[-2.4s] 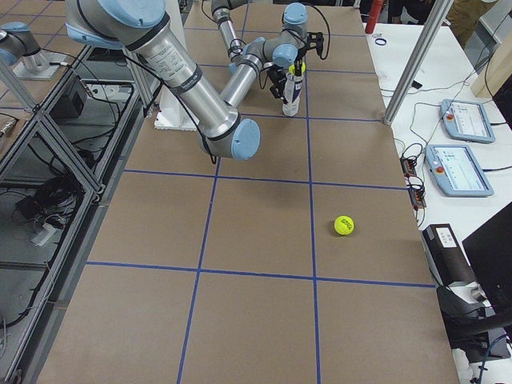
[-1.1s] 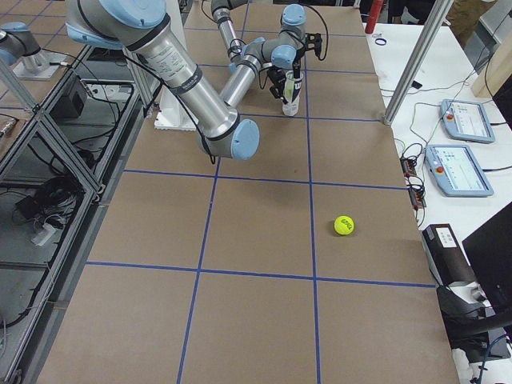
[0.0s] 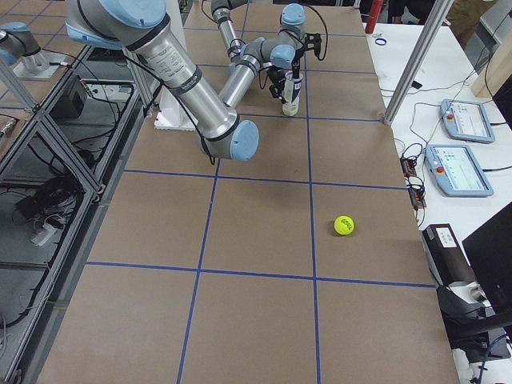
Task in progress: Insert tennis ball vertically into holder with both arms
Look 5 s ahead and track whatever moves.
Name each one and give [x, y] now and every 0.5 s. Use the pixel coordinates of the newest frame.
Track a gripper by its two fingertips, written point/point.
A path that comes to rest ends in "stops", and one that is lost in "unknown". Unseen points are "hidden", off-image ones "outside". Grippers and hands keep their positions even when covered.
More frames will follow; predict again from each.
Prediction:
yellow tennis ball: [344, 226] [344, 226] [344, 226] [344, 226] [344, 226] [344, 226] [344, 226] [344, 226] [347, 223] [355, 206] [342, 141]
robot's right gripper: [297, 61]/[297, 78] [310, 73]/[310, 90] [340, 108]/[342, 125] [367, 162]/[373, 181] [361, 196]/[368, 215] [349, 207]/[356, 226] [346, 212]/[354, 231] [341, 216]/[349, 234] [341, 221]/[347, 234] [361, 196]/[367, 211] [363, 118]/[365, 133]

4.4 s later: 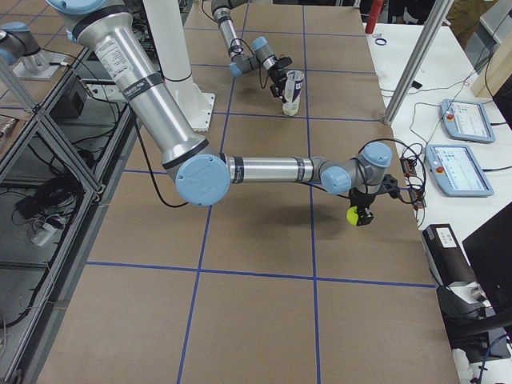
yellow tennis ball: [357, 215] [344, 150] [332, 85] [319, 68] [306, 65] [297, 66] [295, 77] [292, 88] [292, 91] stops
robot's right gripper: [357, 203]/[364, 218] [367, 130]/[370, 145] [336, 73]/[336, 86] [311, 61]/[311, 73] [298, 59]/[298, 71] [296, 62]/[296, 73] [294, 62]/[294, 74] [294, 61]/[294, 75] [295, 59]/[294, 75] [294, 58]/[293, 74] [290, 57]/[289, 74]

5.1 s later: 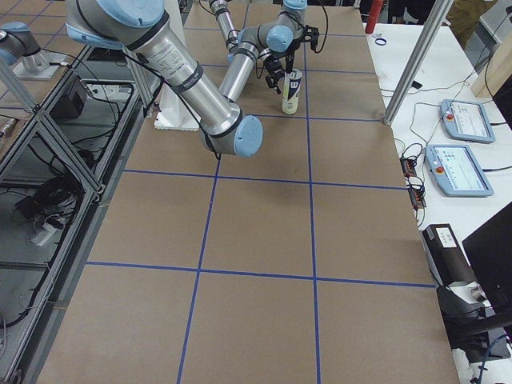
robot's left gripper: [292, 85]/[279, 91] [293, 74]/[279, 79] [314, 47]/[303, 53] [317, 24]/[312, 30] [315, 7]/[310, 13] [303, 6]/[301, 13] outside/[302, 6] outside outside stops
robot's right gripper: [289, 56]/[288, 73] [299, 56]/[297, 73] [320, 74]/[318, 92] [336, 114]/[338, 134] [341, 150]/[346, 171] [333, 174]/[338, 197] [317, 206]/[319, 230] [308, 217]/[309, 242] [303, 220]/[303, 246] [297, 226]/[295, 252] [288, 237]/[288, 265]

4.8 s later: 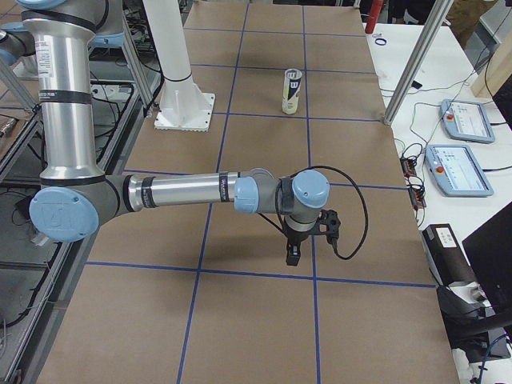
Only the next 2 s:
robot's right gripper: [291, 233]/[290, 260] [285, 242]/[285, 270] stops

